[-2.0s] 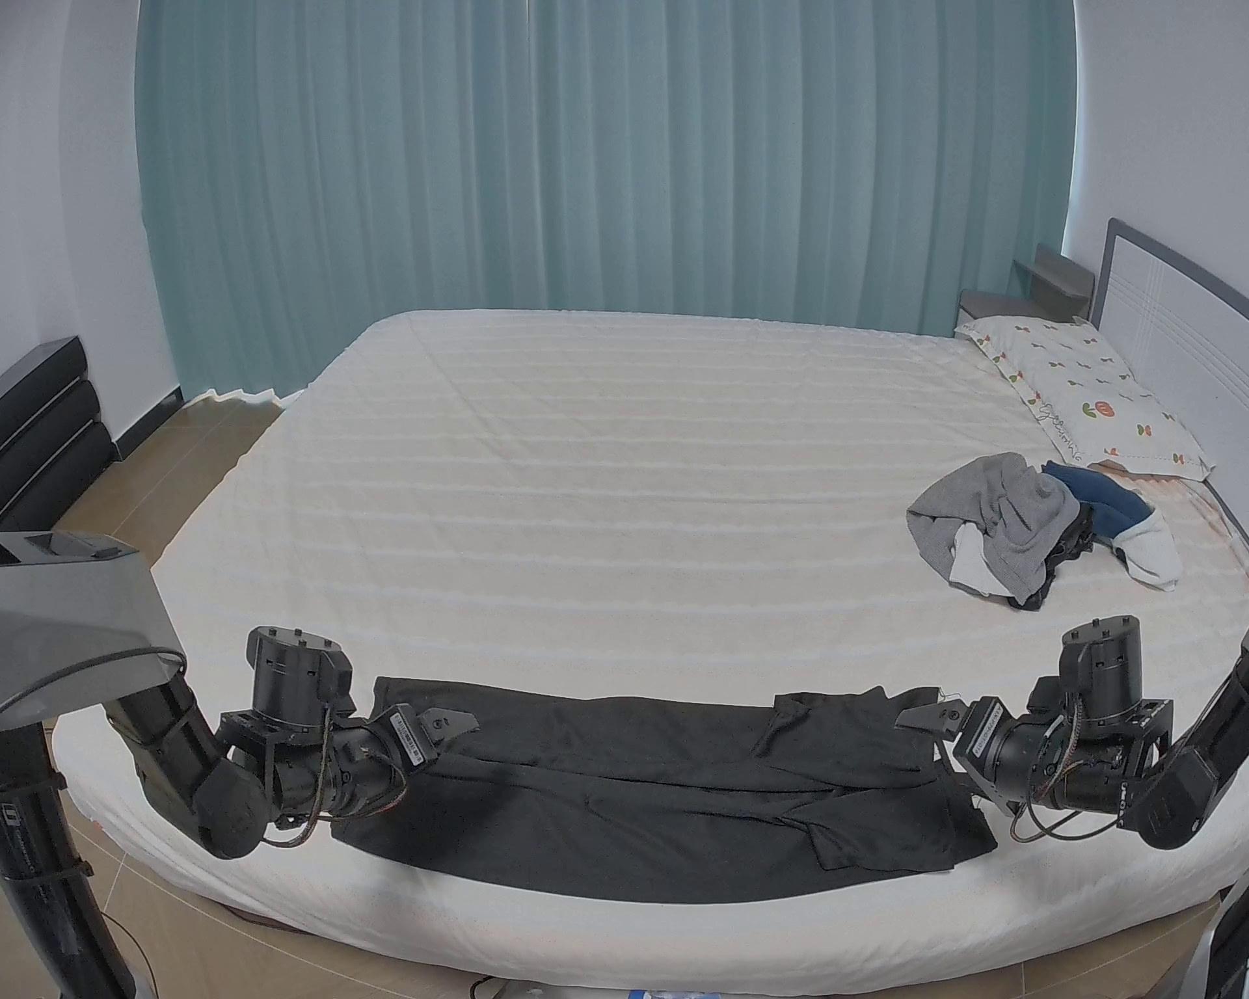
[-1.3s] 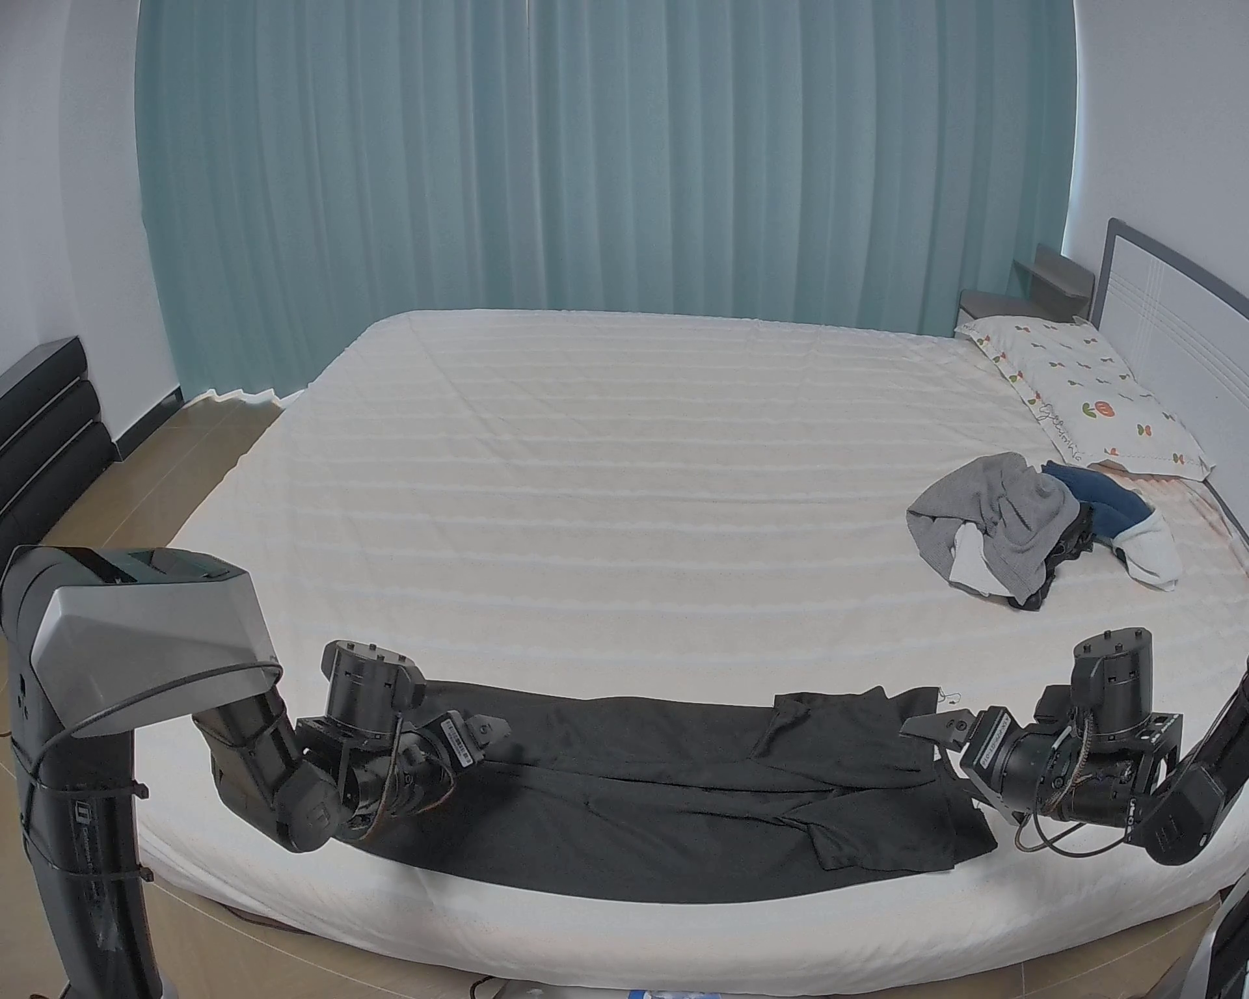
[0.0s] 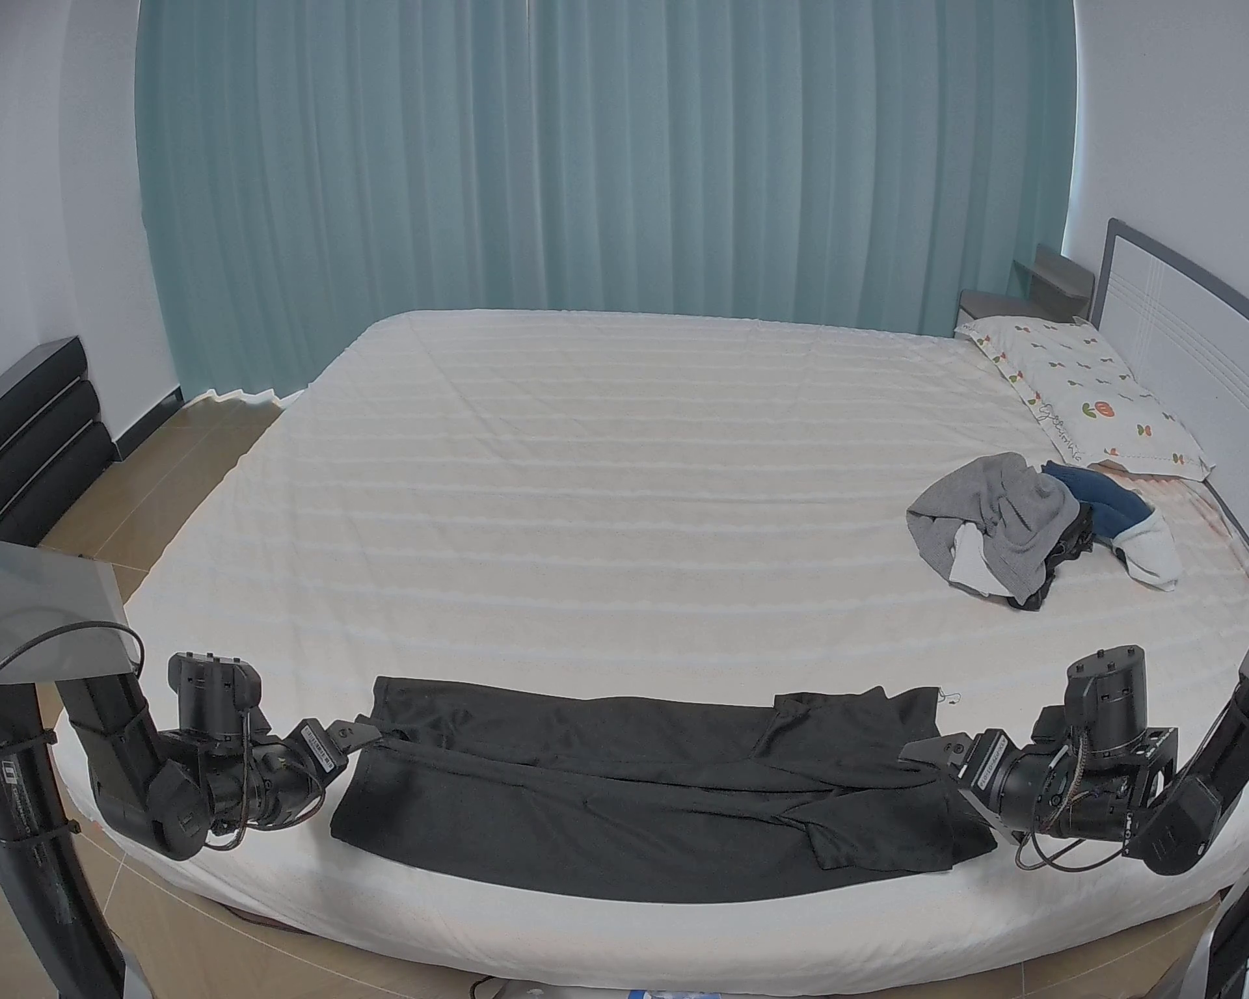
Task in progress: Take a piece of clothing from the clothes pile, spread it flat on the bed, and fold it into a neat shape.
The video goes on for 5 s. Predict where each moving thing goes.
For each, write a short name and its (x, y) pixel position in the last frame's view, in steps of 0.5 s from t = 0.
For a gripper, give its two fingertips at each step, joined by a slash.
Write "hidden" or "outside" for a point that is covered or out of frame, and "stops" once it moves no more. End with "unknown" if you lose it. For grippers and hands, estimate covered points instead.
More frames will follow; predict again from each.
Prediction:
black shirt: (663, 790) (661, 773) (660, 762) (660, 761) (660, 761) (660, 762) stops
robot's left gripper: (321, 791)/(376, 740) (321, 825)/(378, 778) (328, 805)/(390, 762) (360, 791)/(363, 789) (358, 792)/(362, 789) (353, 794)/(357, 791) (330, 793)/(334, 790) (305, 823)/(353, 800) (302, 763)/(365, 723) (367, 746)/(432, 710) (372, 749)/(420, 725)
robot's right gripper: (909, 745)/(961, 798) (915, 764)/(968, 815) (919, 772)/(974, 822) (905, 789)/(963, 838) (894, 791)/(945, 833) (934, 803)/(938, 806) (937, 826)/(940, 829) (916, 822)/(947, 840) (930, 767)/(992, 805) (955, 734)/(1009, 778) (948, 737)/(1003, 778)

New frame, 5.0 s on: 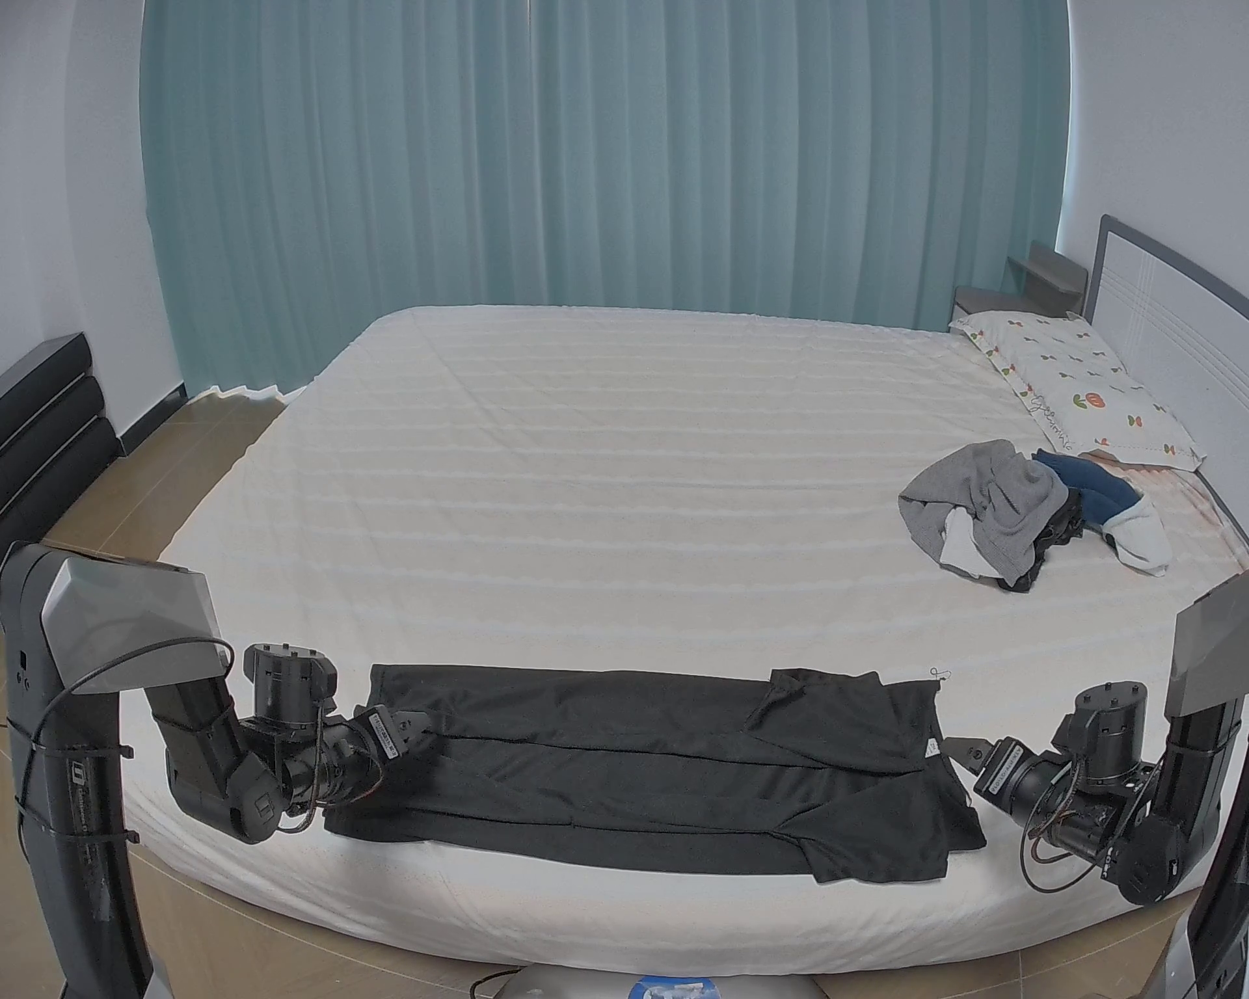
robot's left gripper: (372, 749)/(420, 725) (383, 735)/(387, 733) (381, 734)/(384, 732) (371, 729)/(375, 726) (365, 732)/(368, 730) (339, 757)/(398, 717) (318, 722)/(380, 679) (350, 730)/(395, 698) (356, 743)/(360, 741) (318, 747)/(380, 710) (321, 717)/(388, 683)
robot's right gripper: (948, 737)/(1003, 778) (907, 765)/(968, 793) (909, 785)/(943, 796) (942, 758)/(945, 760) (943, 744)/(946, 746) (911, 734)/(958, 759) (923, 704)/(972, 744) (919, 705)/(969, 745) (916, 712)/(967, 751) stops

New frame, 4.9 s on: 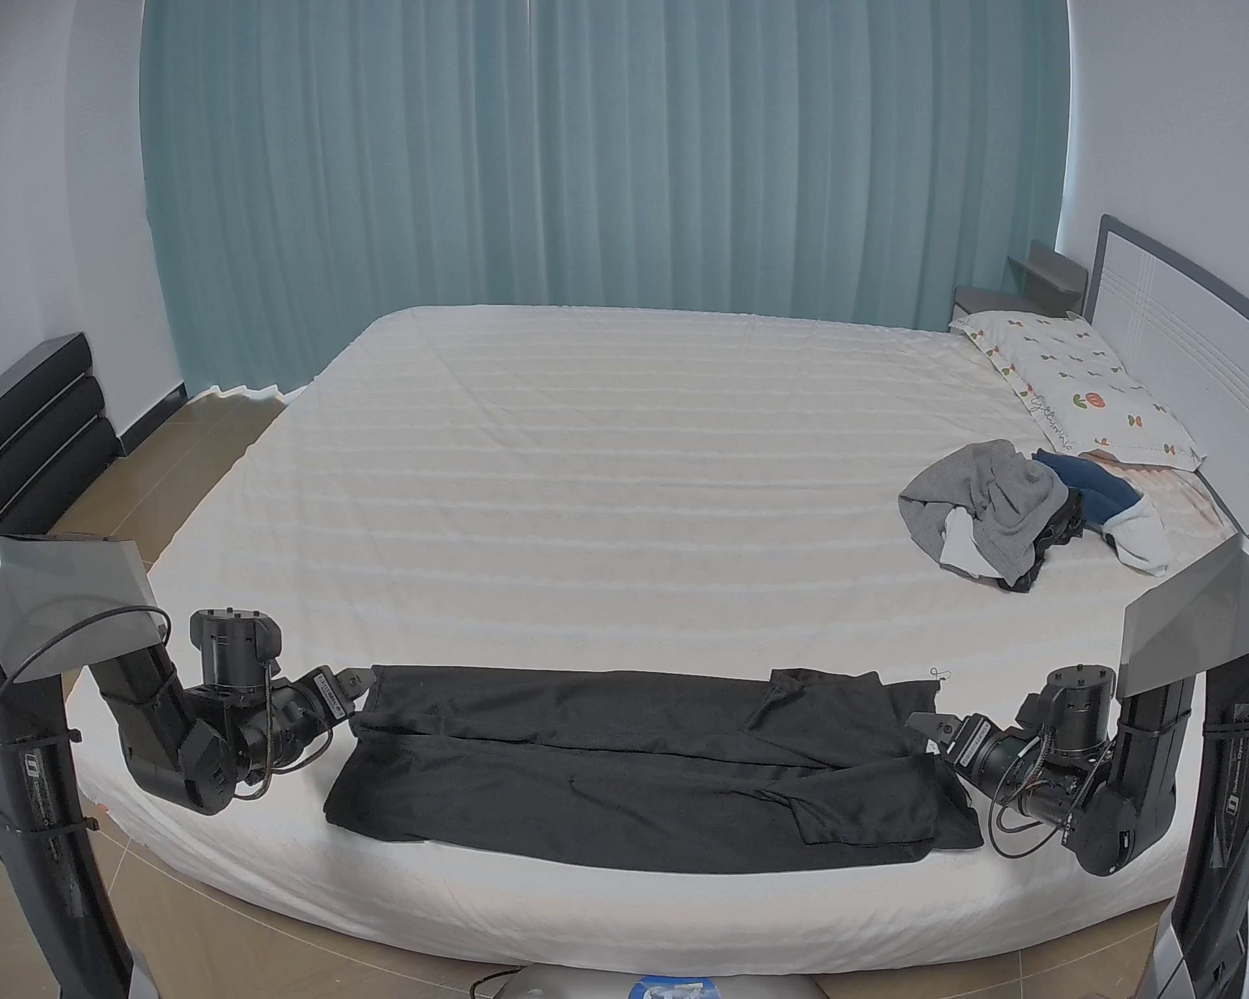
black shirt: (656, 769) (656, 769) (656, 769) (656, 769) (656, 769) (654, 768) (652, 765) (651, 755) (643, 745) (626, 749) (601, 756)
robot's left gripper: (310, 716)/(376, 679) (350, 737)/(424, 725) (340, 724)/(414, 711) (354, 714)/(426, 694) (364, 732)/(437, 714) (393, 723)/(399, 722) (374, 704)/(379, 702) (374, 696)/(379, 694) (396, 680)/(401, 677) (444, 690)/(450, 688) (532, 678)/(539, 676)

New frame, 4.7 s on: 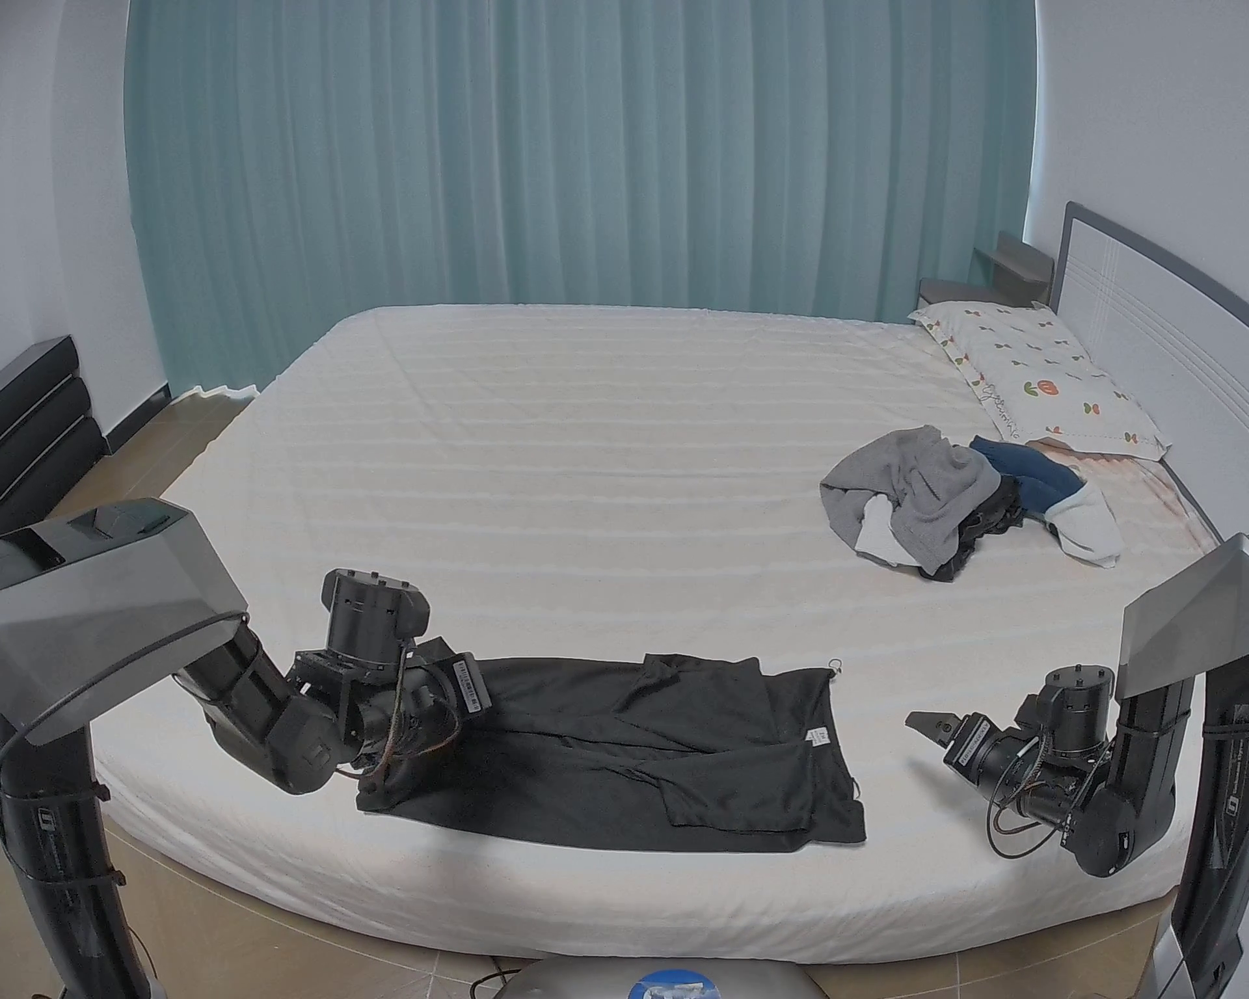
black shirt: (619, 751) (589, 759) (560, 767) (531, 775) (531, 775) (562, 775) (648, 775) (730, 773) (740, 782) stops
robot's left gripper: (473, 686)/(479, 684) (570, 673)/(577, 671) (613, 694)/(629, 688) (579, 720)/(668, 678) (456, 732)/(526, 674) (394, 731)/(444, 661) (389, 742)/(437, 674) (389, 748)/(437, 682) stops
robot's right gripper: (914, 710)/(962, 754) (912, 711)/(960, 753) (910, 711)/(958, 753) (905, 716)/(954, 758) (888, 724)/(940, 763) (840, 740)/(904, 766) (795, 706)/(874, 722) (775, 724)/(861, 722) (762, 744)/(838, 736) (824, 760)/(829, 759) (906, 826)/(911, 825)

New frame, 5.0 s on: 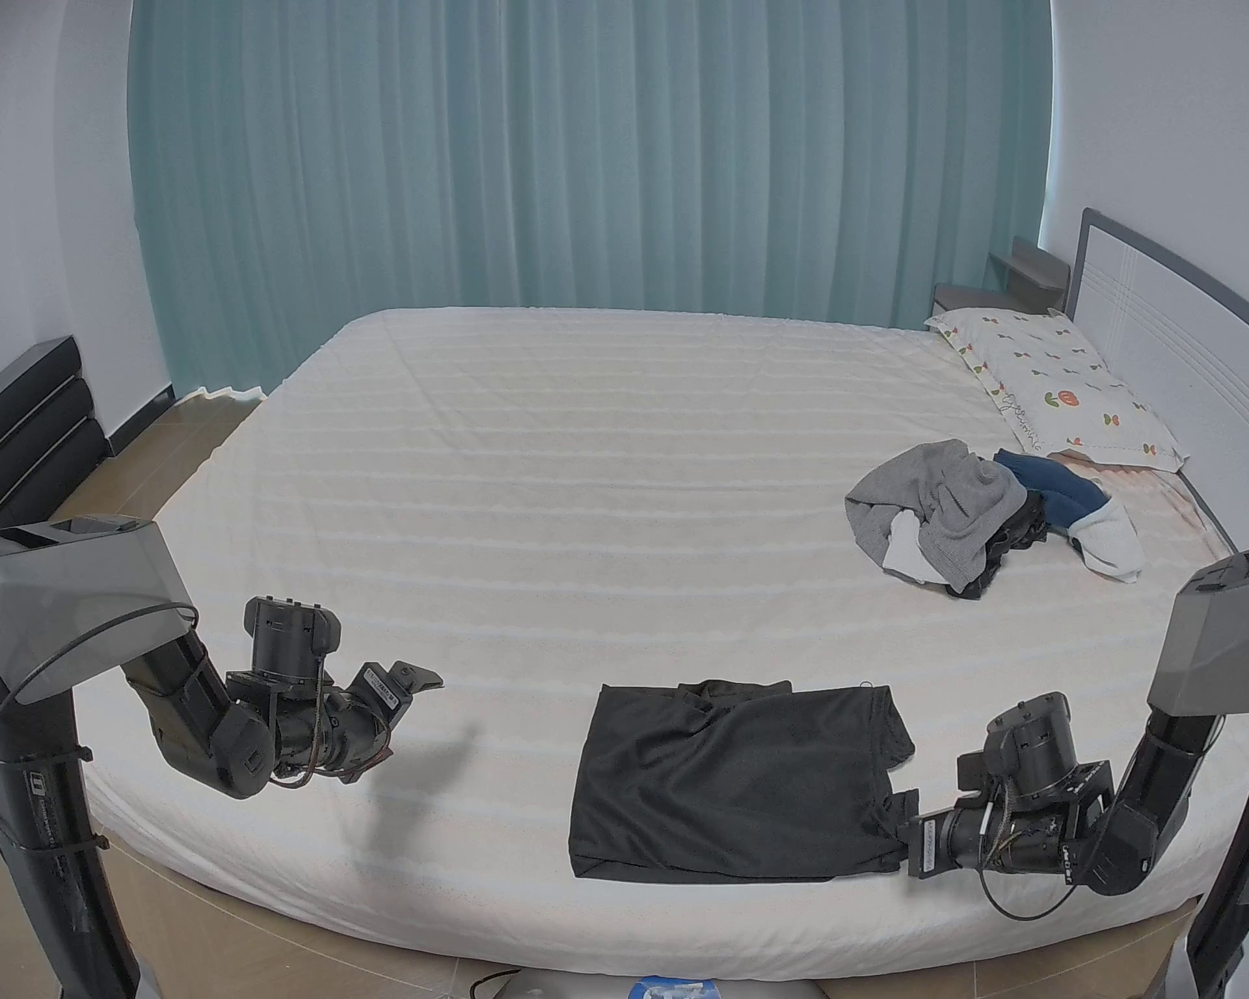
black shirt: (740, 784) (743, 785) (746, 786) (747, 786) (748, 785) (749, 784) (749, 784) (749, 784) (749, 784) (749, 777) (747, 760)
robot's right gripper: (906, 826)/(911, 825) (884, 804)/(962, 791) (855, 696)/(918, 726) (853, 672)/(885, 700) (897, 675)/(899, 678) (904, 677)/(907, 679) (890, 665)/(935, 717) (900, 770)/(955, 804) (877, 825)/(938, 848) (874, 827)/(936, 848) (867, 801)/(927, 823)

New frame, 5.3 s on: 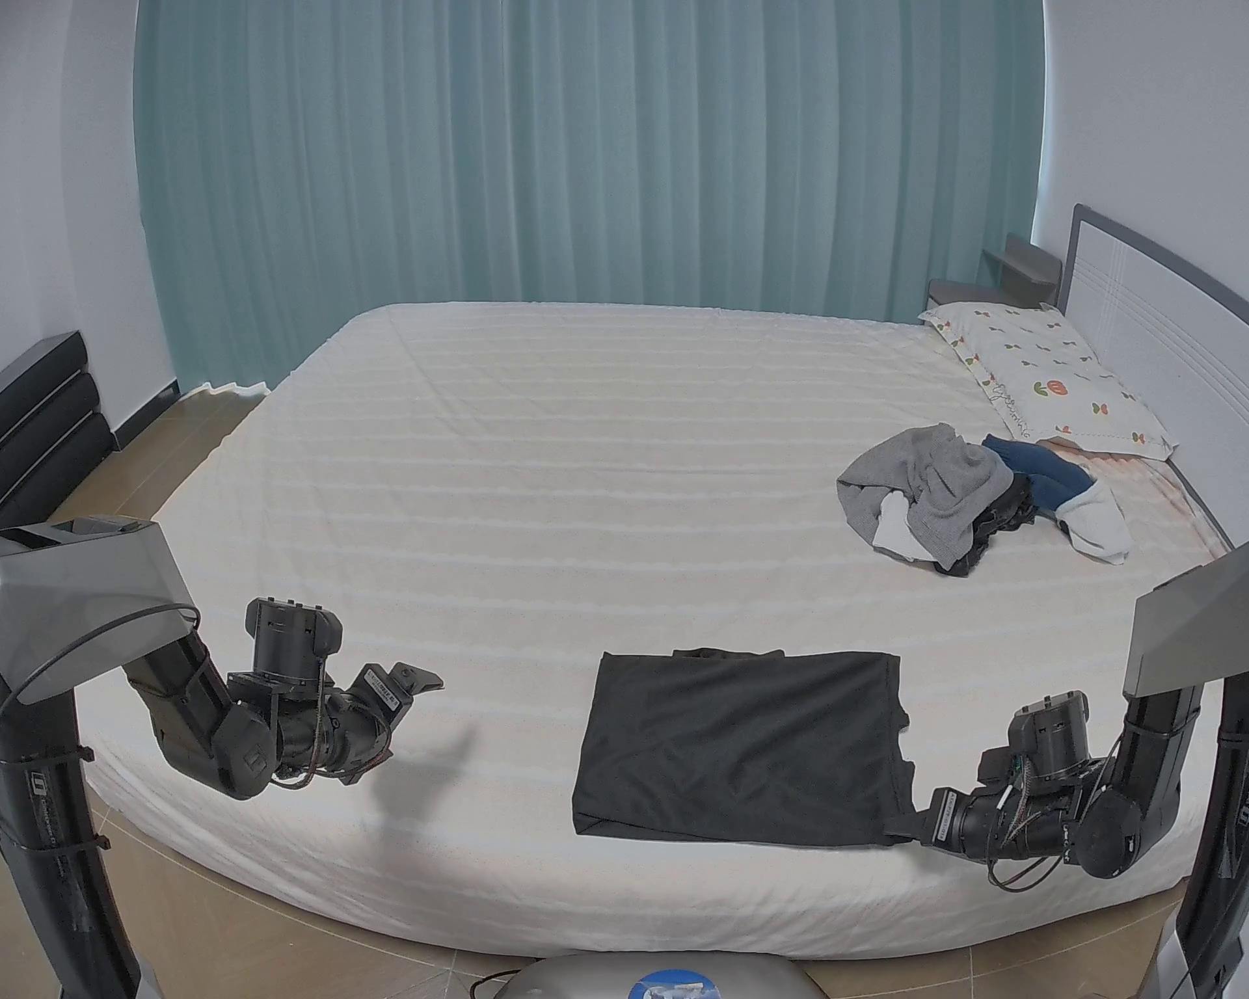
black shirt: (746, 749) (749, 752) (749, 753) (749, 753) (749, 753) (751, 752) (752, 751) (753, 751) (745, 751) (713, 753) (662, 761)
robot's left gripper: (390, 751)/(439, 686) (390, 751)/(439, 686) (390, 752)/(438, 685) (390, 750)/(439, 684) (390, 750)/(439, 684) (390, 750)/(439, 684) (390, 750)/(439, 684) (390, 750)/(439, 684) (392, 749)/(441, 682) (422, 756)/(474, 690) (430, 738)/(497, 690)
robot's right gripper: (896, 822)/(909, 827) (914, 835)/(917, 836) (885, 734)/(939, 765) (872, 638)/(920, 684) (882, 651)/(893, 662) (898, 650)/(900, 653) (902, 647)/(904, 650) (887, 622)/(928, 675) (910, 632)/(951, 687) (914, 641)/(955, 696) (896, 654)/(941, 708)

